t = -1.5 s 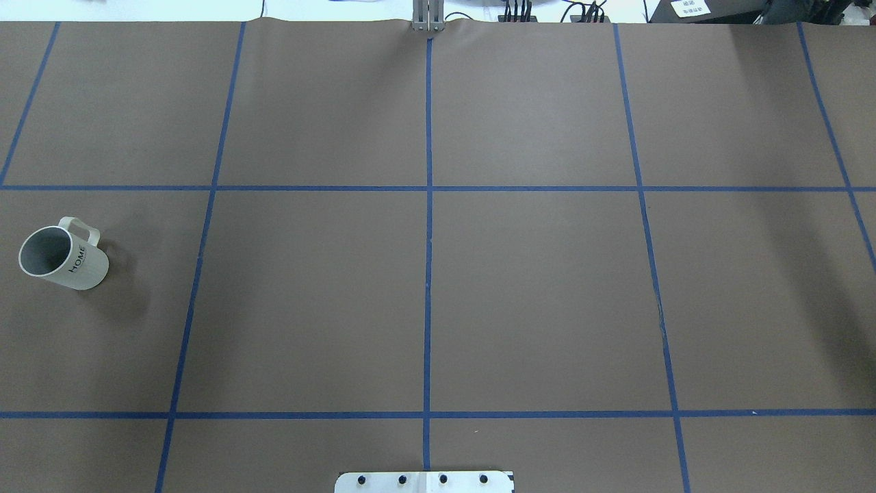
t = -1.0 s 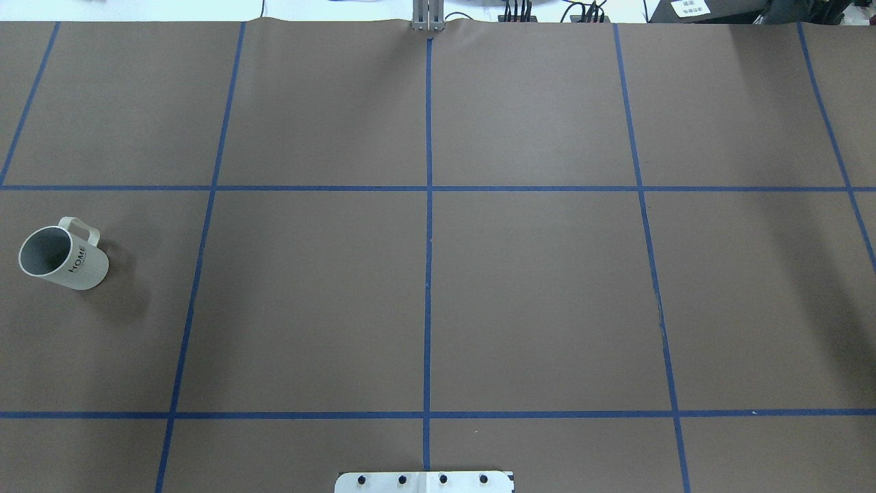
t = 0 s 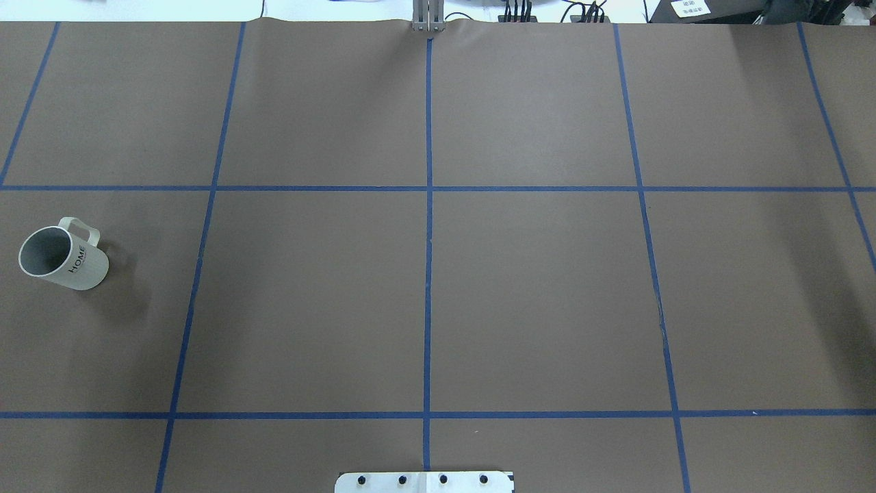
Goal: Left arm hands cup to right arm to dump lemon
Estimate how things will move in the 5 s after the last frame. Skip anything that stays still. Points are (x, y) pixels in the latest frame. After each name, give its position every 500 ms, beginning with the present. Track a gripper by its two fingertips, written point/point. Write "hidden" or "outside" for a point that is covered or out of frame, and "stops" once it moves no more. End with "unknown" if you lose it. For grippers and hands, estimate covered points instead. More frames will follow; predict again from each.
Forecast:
white mug: (64, 255) (64, 255) (64, 255) (64, 255) (90, 242) (185, 208) (287, 172) (368, 146) (426, 135) (461, 142) (468, 148)
yellow lemon: hidden hidden hidden hidden hidden hidden (318, 153) (369, 140) (426, 130) (461, 137) (467, 143)
robot's left gripper: outside outside/(15, 243) outside/(40, 236) (17, 237)/(52, 246) (63, 239)/(65, 240) (127, 190)/(129, 189) (254, 171)/(256, 170) (346, 152)/(348, 151) (401, 143)/(403, 142) (436, 147)/(438, 145) (442, 153)/(444, 152)
robot's right gripper: outside outside outside outside outside (830, 191)/outside (665, 182)/(710, 188) (517, 207)/(564, 214) (443, 228)/(495, 231) (430, 227)/(485, 221) (444, 206)/(502, 202)

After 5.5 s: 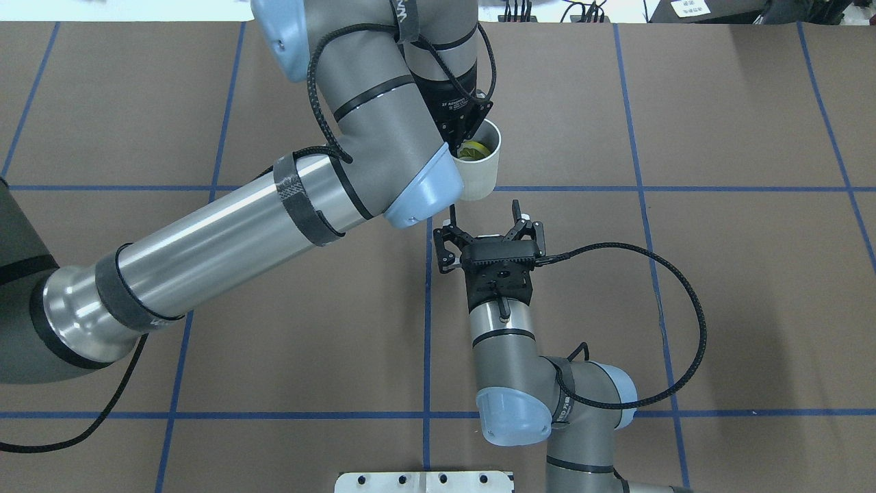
white mug: (475, 159) (485, 181) (489, 188) (491, 194) (492, 195) (495, 189) (498, 184) (623, 167) (765, 170) (858, 175) hidden
yellow lemon: (474, 153) (484, 176) (486, 184) (488, 190) (490, 191) (495, 187) (501, 182) (600, 166) hidden hidden hidden
robot's left gripper: (448, 164)/(450, 162) (458, 184)/(459, 183) (460, 193)/(462, 192) (462, 200)/(464, 199) (463, 201)/(465, 200) (459, 197)/(476, 188) (423, 154)/(486, 117) (409, 133)/(473, 94) (408, 134)/(470, 96) (405, 137)/(467, 100) (409, 144)/(470, 107)
robot's right gripper: (453, 206)/(511, 202) (455, 208)/(513, 203) (455, 208)/(513, 204) (455, 208)/(513, 203) (458, 206)/(511, 202) (460, 205)/(511, 201) (470, 196)/(521, 194) (579, 172)/(621, 178) (731, 178)/(770, 183) (851, 183)/outside outside

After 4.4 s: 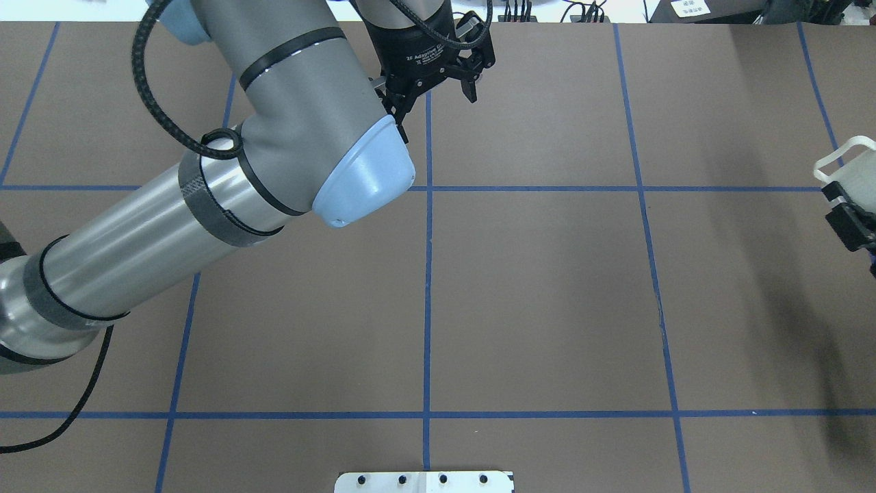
robot's left gripper: (406, 136)/(468, 99) (408, 143)/(469, 106) (412, 146)/(473, 110) (413, 144)/(474, 108) (411, 140)/(473, 103) (406, 131)/(468, 94) (403, 127)/(465, 91) (399, 124)/(461, 87) (395, 124)/(456, 88) (384, 112)/(445, 78) (367, 105)/(431, 78)
robot's right gripper: (826, 183)/(862, 186) outside outside outside outside outside outside outside outside outside (757, 31)/(762, 75)

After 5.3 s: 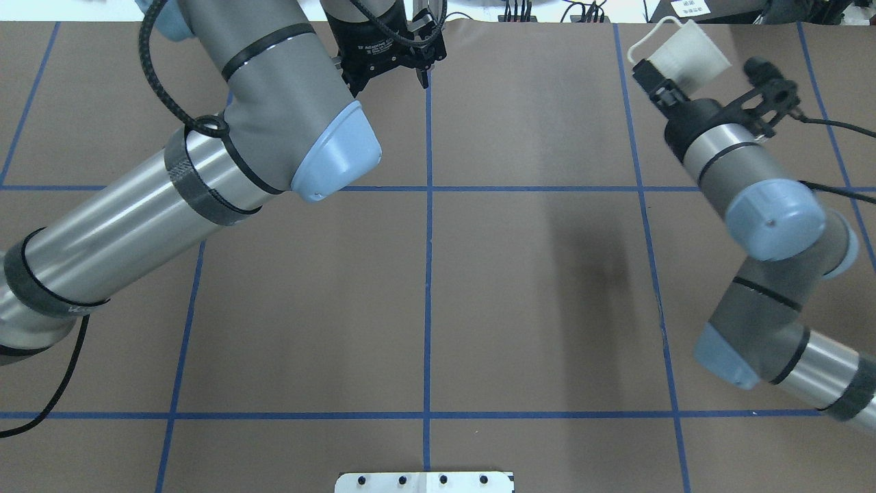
white mug: (683, 56) (574, 109) (473, 158) (457, 160) (453, 157) (453, 157) (456, 157) (460, 157) (463, 156) (463, 155) (456, 139)
robot's left gripper: (360, 111)/(421, 85) (366, 119)/(421, 85) (391, 118)/(447, 82) (407, 132)/(461, 102) (409, 143)/(455, 118) (422, 175)/(466, 152) (426, 174)/(463, 154) (423, 170)/(459, 151) (422, 171)/(453, 155) (429, 168)/(446, 160) (437, 165)/(439, 164)
robot's right gripper: (635, 67)/(664, 96) (500, 141)/(545, 155) (445, 167)/(494, 175) (427, 169)/(478, 174) (425, 166)/(476, 171) (423, 161)/(475, 168) (426, 161)/(478, 167) (429, 161)/(481, 167) (431, 161)/(483, 167) (431, 160)/(483, 166) (427, 166)/(485, 173)

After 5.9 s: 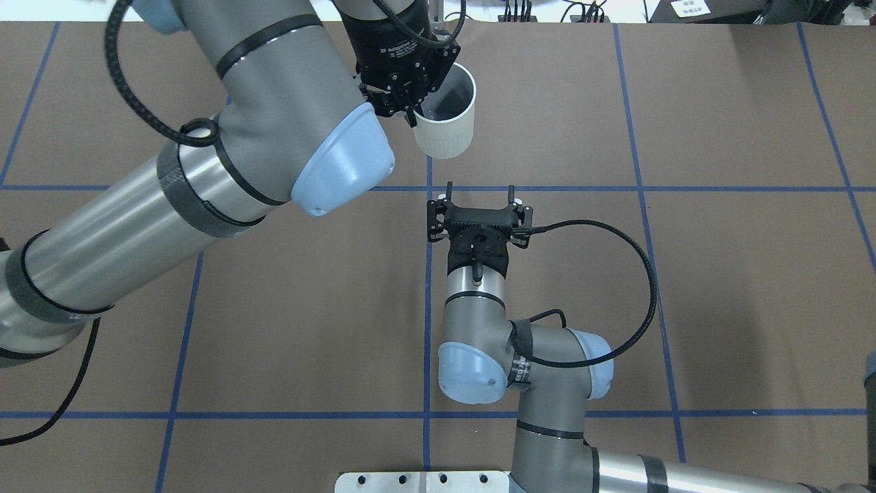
white mug: (445, 111) (314, 149) (175, 163) (65, 192) (47, 215) (44, 225) (47, 234) (56, 243) (66, 251) stops
robot's left gripper: (411, 122)/(413, 121) (287, 153)/(290, 152) (142, 165)/(145, 165) (35, 191)/(37, 191) (6, 225)/(8, 226) (6, 232)/(8, 232) (23, 239)/(25, 239) (42, 254)/(44, 254) (31, 252)/(55, 250) outside/(22, 199) outside
robot's right gripper: (453, 183)/(509, 186) (506, 154)/(564, 152) (604, 131)/(662, 123) (757, 116)/(813, 107) (824, 119)/(875, 116) (826, 122)/(875, 120) (822, 124)/(872, 121) (815, 127)/(865, 124) (810, 129)/(859, 126) (826, 142)/outside outside

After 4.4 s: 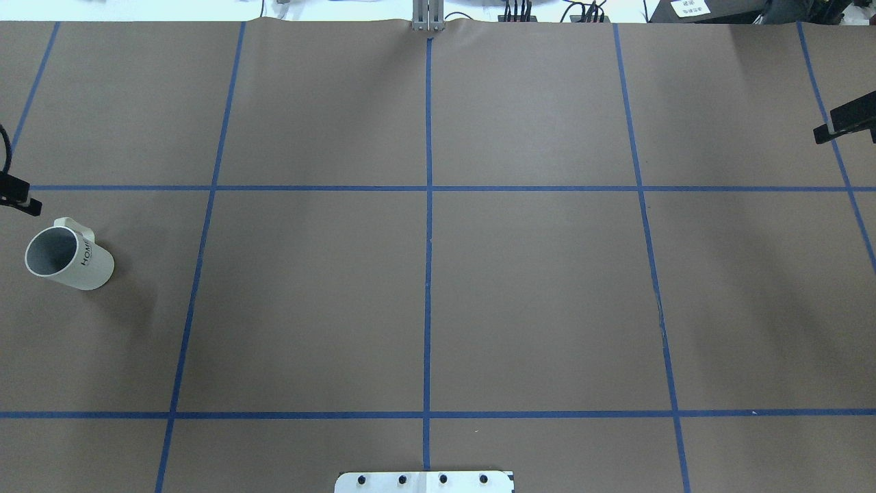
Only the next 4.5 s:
robot's left gripper: outside/(42, 214) outside outside outside outside outside outside stops
robot's right gripper: (817, 138)/(868, 137) (873, 169)/outside outside outside outside outside outside outside outside outside

